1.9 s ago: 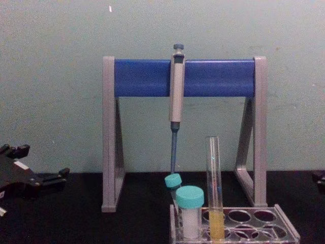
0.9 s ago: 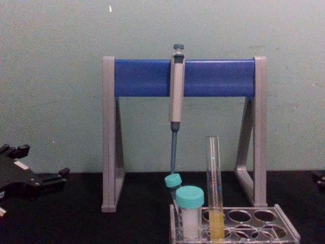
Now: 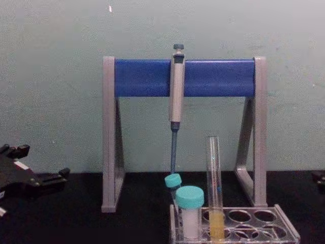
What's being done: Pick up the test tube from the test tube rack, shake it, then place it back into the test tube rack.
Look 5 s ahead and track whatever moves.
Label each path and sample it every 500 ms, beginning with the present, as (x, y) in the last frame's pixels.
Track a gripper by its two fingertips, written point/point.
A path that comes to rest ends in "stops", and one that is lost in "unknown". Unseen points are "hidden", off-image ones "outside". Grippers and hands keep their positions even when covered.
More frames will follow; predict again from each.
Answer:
robot's right gripper: (316, 175)/outside (316, 175)/outside (315, 175)/outside (285, 179)/(321, 162) (238, 181)/(268, 166) (208, 179)/(237, 165) (197, 174)/(225, 160) (191, 176)/(219, 162) (192, 177)/(220, 163) (194, 175)/(217, 163) (202, 171)/(211, 166)

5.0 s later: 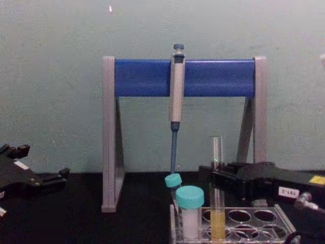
glass test tube with yellow liquid: (218, 196) (219, 195) (217, 194) (219, 171) (222, 148) (223, 128) (224, 124) (232, 128) (235, 134) (216, 129) (230, 126)
robot's right gripper: (202, 171)/(211, 166) (204, 170)/(211, 167) (200, 169)/(207, 165) (201, 166)/(207, 161) (207, 124)/(214, 119) (209, 92)/(216, 88) (212, 96)/(219, 93) (222, 100)/(229, 97) (220, 104)/(227, 101) (202, 97)/(210, 94) (218, 95)/(225, 93)

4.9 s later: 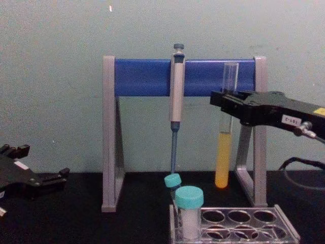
glass test tube with yellow liquid: (226, 125) (246, 132) (235, 135) (225, 131) (230, 126) (235, 127) (240, 136) (243, 138) (241, 131) (239, 123) (239, 121)
robot's right gripper: (214, 95)/(222, 93) (239, 100)/(246, 97) (218, 108)/(226, 104) (208, 97)/(216, 94) (219, 96)/(226, 94) (227, 94)/(234, 91) (248, 103)/(256, 100) (215, 101)/(222, 98) (222, 93)/(229, 90) (226, 92)/(234, 89) (226, 91)/(234, 88)

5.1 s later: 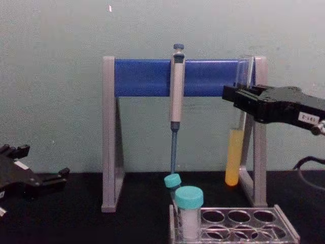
glass test tube with yellow liquid: (239, 120) (236, 126) (233, 141) (229, 156) (223, 168) (221, 180) (219, 191) (218, 194) (218, 195) (215, 196) (214, 196)
robot's right gripper: (226, 90)/(234, 87) (225, 92)/(232, 90) (221, 106)/(227, 103) (215, 120)/(222, 117) (210, 133)/(216, 130) (207, 149)/(213, 145) (205, 165)/(211, 161) (204, 171)/(211, 167) (204, 171)/(211, 167) (195, 175)/(215, 163) (192, 177)/(220, 161)

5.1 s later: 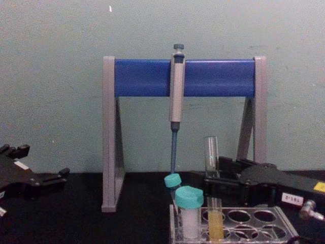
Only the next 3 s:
robot's right gripper: (192, 177)/(220, 161) (208, 118)/(239, 102) (282, 124)/outside (306, 192)/outside (303, 219)/outside stops

